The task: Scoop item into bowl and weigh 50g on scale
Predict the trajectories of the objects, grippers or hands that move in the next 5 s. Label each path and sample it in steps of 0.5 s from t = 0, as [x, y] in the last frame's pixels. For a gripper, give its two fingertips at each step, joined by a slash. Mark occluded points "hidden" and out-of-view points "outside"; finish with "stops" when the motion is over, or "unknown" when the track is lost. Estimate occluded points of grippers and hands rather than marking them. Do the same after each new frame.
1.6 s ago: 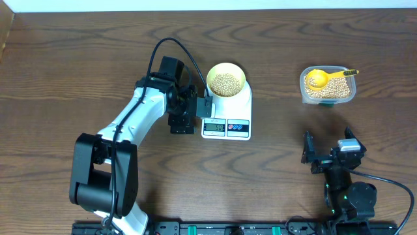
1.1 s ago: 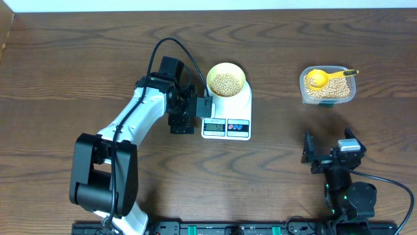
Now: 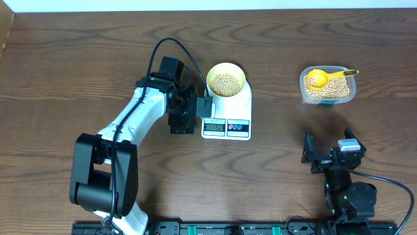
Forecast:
robot's left gripper: [197, 101]/[194, 129] [197, 100]/[194, 129] [196, 92]/[193, 122] [159, 76]/[165, 109] [163, 115]/[166, 149] [164, 95]/[182, 121] [162, 92]/[184, 113] [164, 99]/[186, 119] [161, 104]/[185, 122] [157, 113]/[182, 129] [157, 123]/[183, 139]

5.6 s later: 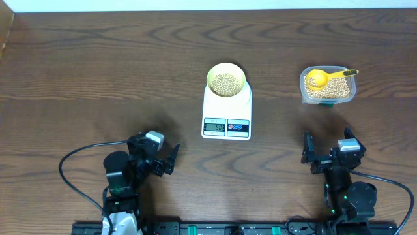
robot's left gripper: [151, 132]/[177, 145] [148, 136]/[177, 150] [127, 130]/[161, 135] [121, 131]/[156, 133] stops

